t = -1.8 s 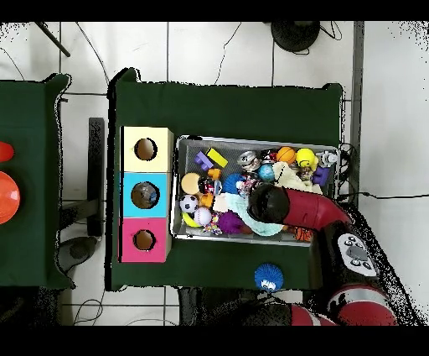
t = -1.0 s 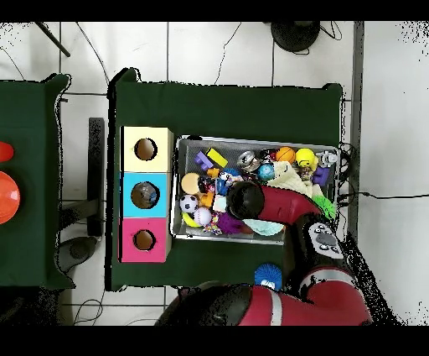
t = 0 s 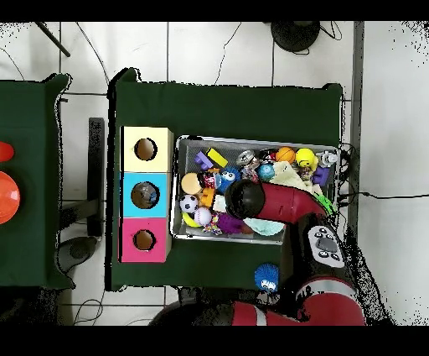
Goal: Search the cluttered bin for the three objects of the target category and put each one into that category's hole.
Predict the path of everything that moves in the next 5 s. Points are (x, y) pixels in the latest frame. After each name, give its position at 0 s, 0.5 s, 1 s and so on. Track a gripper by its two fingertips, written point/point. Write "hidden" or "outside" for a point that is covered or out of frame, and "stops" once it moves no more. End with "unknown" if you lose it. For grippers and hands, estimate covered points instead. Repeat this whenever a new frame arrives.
robot gripper: (231, 193)/(235, 205) (240, 195)/(244, 207) (247, 197)/(251, 209) (249, 197)/(253, 210) (249, 197)/(253, 210) (250, 196)/(254, 208) (252, 194)/(256, 206) (256, 194)/(260, 206) (270, 204)/(274, 216) (276, 217)/(280, 229) (275, 218)/(279, 228)

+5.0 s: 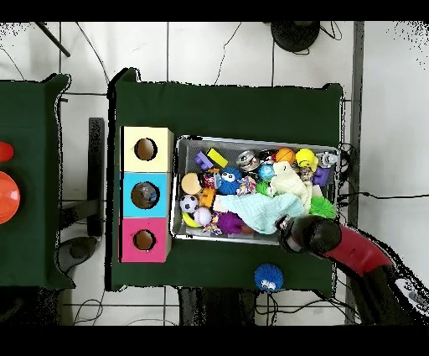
light blue knitted cloth: (261, 212) (259, 209) (258, 208) (252, 205) (244, 200) (235, 196) (234, 195) (229, 193) (217, 189) (211, 185) (220, 189)
cream knitted cloth: (290, 183) (290, 183) (290, 183) (287, 182) (279, 178) (269, 177) (269, 176) (266, 176) (257, 175) (253, 174) (262, 172)
blue spiky ball with eyes: (230, 180) (230, 180) (230, 180) (229, 179) (226, 179) (223, 179) (222, 178) (221, 178) (216, 176) hidden hidden
purple spiky ball: (230, 222) (230, 222) (230, 222) (227, 222) (222, 222) (217, 222) (216, 222) (216, 222) (217, 220) (223, 223) (227, 222)
small orange basketball: (285, 156) (285, 156) (285, 156) (285, 156) (284, 156) (281, 156) (279, 156) (278, 157) (276, 159) stops
yellow smiley ball: (305, 158) (305, 158) (305, 158) (305, 158) (303, 158) (300, 158) (297, 158) (296, 158) (294, 159) stops
tan round toy: (191, 183) (191, 183) (191, 183) (191, 182) (192, 177) (192, 171) stops
blue globe ball: (266, 172) (266, 172) (266, 172) (266, 170) (263, 166) (257, 163) (257, 163) (256, 163) hidden hidden hidden
silver can: (248, 160) (248, 160) (248, 160) (247, 160) (244, 159) (239, 157) stops
dark red can: (210, 180) (210, 180) (210, 180) (210, 178) (210, 172) (209, 167) (208, 167) (208, 167) (207, 162) (202, 156) (203, 155)
multicoloured patterned toy: (247, 185) (247, 185) (246, 184) (245, 183) (239, 179) (230, 176) (229, 174) (227, 171) (223, 164) (221, 158) (221, 159)
green spiky toy: (264, 189) (264, 189) (264, 189) (261, 186) (254, 181) (245, 177) (244, 177) (241, 176) (235, 178) (233, 179) (238, 175)
robot gripper: (275, 218)/(279, 228) (274, 217)/(278, 225) (271, 215)/(275, 223) (263, 210)/(267, 218) (250, 203)/(254, 212) (236, 197)/(240, 205) (231, 194)/(235, 202) (226, 193)/(230, 202) (209, 197)/(213, 205) (204, 200)/(208, 208) (224, 197)/(228, 205)

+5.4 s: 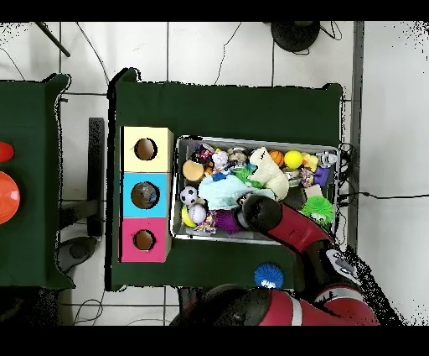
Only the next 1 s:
light blue knitted cloth: (228, 193) (231, 197) (235, 199)
robot gripper: (239, 196)/(243, 204) (245, 197)/(249, 206) (251, 199)/(255, 207)

